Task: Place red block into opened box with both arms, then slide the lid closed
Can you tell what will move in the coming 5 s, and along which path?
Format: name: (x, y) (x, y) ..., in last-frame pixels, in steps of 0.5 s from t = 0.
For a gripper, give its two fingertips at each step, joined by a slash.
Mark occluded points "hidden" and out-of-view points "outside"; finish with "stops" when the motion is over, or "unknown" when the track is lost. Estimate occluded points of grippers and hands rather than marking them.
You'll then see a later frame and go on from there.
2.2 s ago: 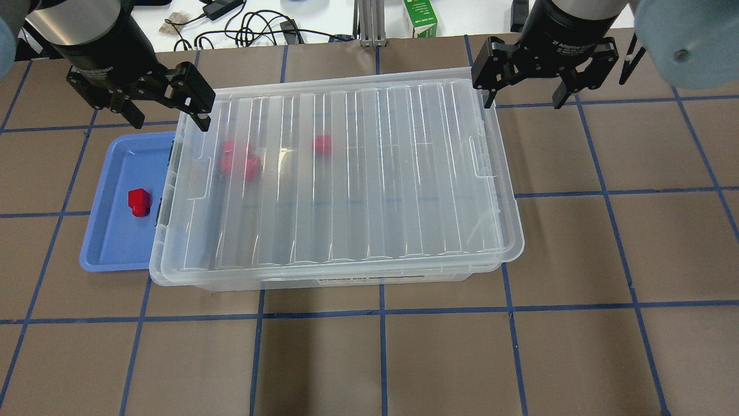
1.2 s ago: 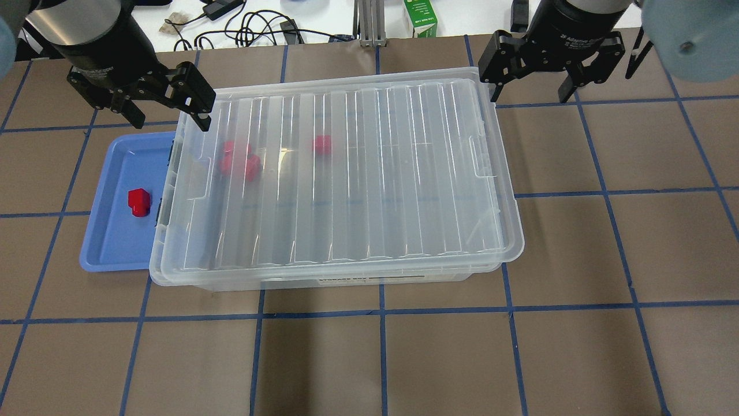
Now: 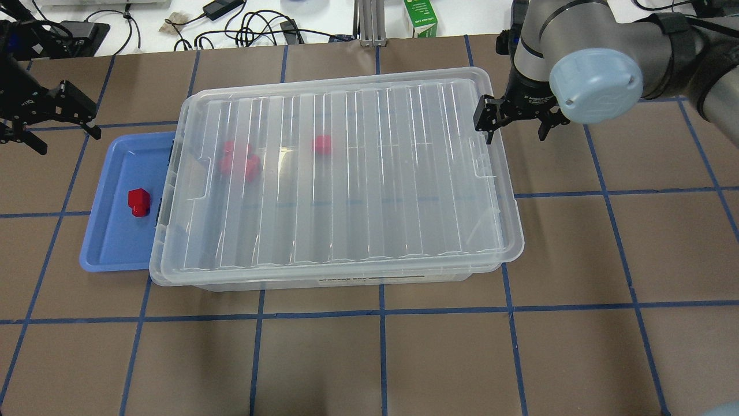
red block: (139, 202) (139, 202) (139, 202) (139, 202) (132, 192) (124, 182) (128, 172) (167, 165) (205, 171) (234, 203) (237, 216)
clear plastic lid: (338, 174) (373, 172) (407, 170) (437, 168) (443, 168) (448, 168) stops
robot's left gripper: (38, 154)/(90, 140) (64, 184)/(108, 169) (89, 200)/(128, 183) (111, 209)/(148, 192) (120, 215)/(154, 201) (128, 207)/(142, 202) (105, 159)/(122, 154) (169, 154)/(186, 151) (212, 185)/(228, 183) (226, 211)/(242, 209) (233, 230)/(249, 228)
robot's right gripper: (489, 141)/(538, 138) (515, 135)/(565, 130) (559, 130)/(609, 124) (586, 129)/(637, 123) (595, 130)/(646, 124) (601, 126)/(653, 119) (562, 100)/(617, 94) (488, 104)/(551, 99) (484, 112)/(547, 108) (488, 109)/(551, 106) (494, 97)/(558, 98)

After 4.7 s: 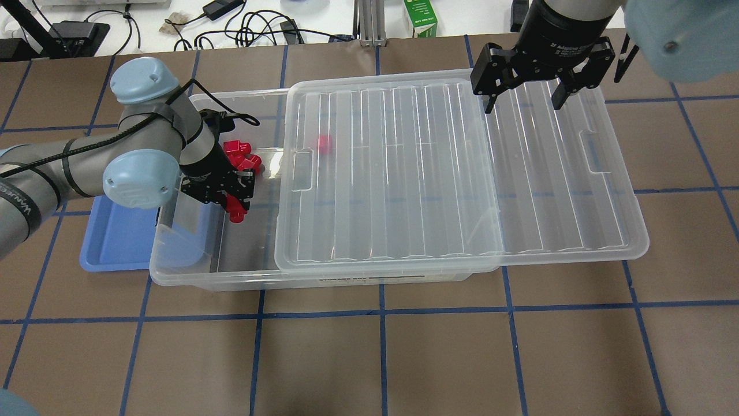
red block: (234, 208) (239, 219) (246, 225) (251, 230) stops
clear plastic lid: (451, 168) (451, 168) (451, 168) (451, 168) (451, 168) (451, 168) (451, 168) (451, 168) (451, 168) (445, 169) (417, 170)
robot's left gripper: (229, 220)/(245, 218) (235, 233)/(250, 230) (216, 216)/(254, 211) (188, 178)/(237, 172) (157, 148)/(216, 144) (135, 140)/(198, 137) (130, 135)/(193, 130) stops
robot's right gripper: (491, 105)/(554, 103) (493, 94)/(557, 94) (493, 93)/(557, 93) (494, 93)/(558, 94) (496, 92)/(560, 93) (506, 90)/(569, 90) (615, 87)/(677, 86) (639, 135)/(693, 131) (627, 154)/(677, 151) (621, 158)/(671, 156) (588, 164)/(637, 162)

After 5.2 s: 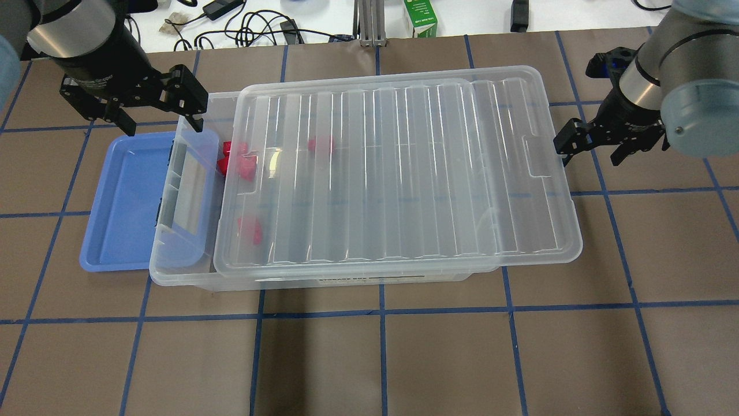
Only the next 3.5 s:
clear plastic lid: (394, 171) (348, 174) (336, 174) stops
robot's right gripper: (563, 164)/(612, 163) (513, 164)/(562, 164) (512, 138)/(563, 138) (529, 92)/(591, 90) (510, 91)/(574, 91) (500, 94)/(564, 94) stops

